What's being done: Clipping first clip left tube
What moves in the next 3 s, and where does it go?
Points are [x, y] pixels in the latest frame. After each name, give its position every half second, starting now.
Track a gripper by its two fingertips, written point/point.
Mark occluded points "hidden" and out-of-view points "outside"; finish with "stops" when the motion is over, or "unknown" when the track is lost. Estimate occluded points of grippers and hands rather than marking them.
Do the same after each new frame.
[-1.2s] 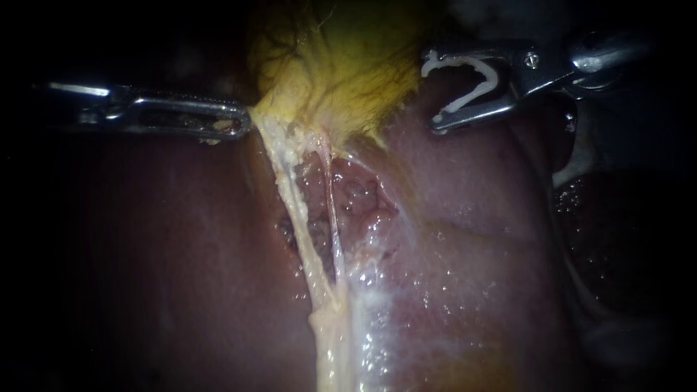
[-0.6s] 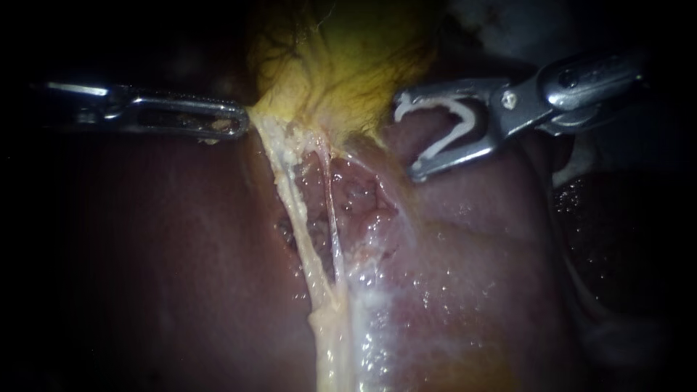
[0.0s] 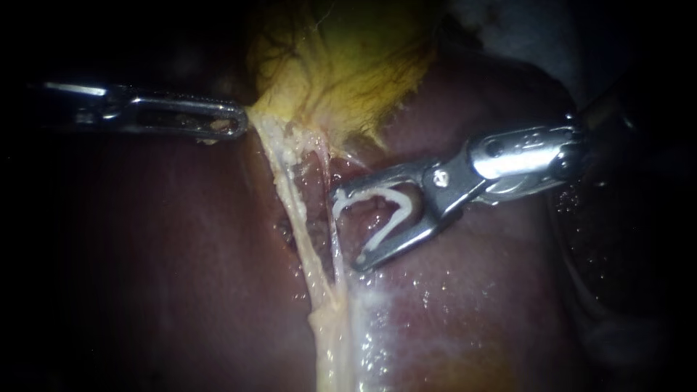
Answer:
white surgical clip: [375, 219] [356, 253] [355, 259] [343, 262] [325, 273] [317, 299] [314, 302]
right gripper: [334, 194]/[357, 267] [317, 230]/[343, 299] [320, 240]/[341, 303] [310, 243]/[330, 301] [290, 262]/[315, 318] [282, 287]/[313, 343] [279, 303]/[296, 331]

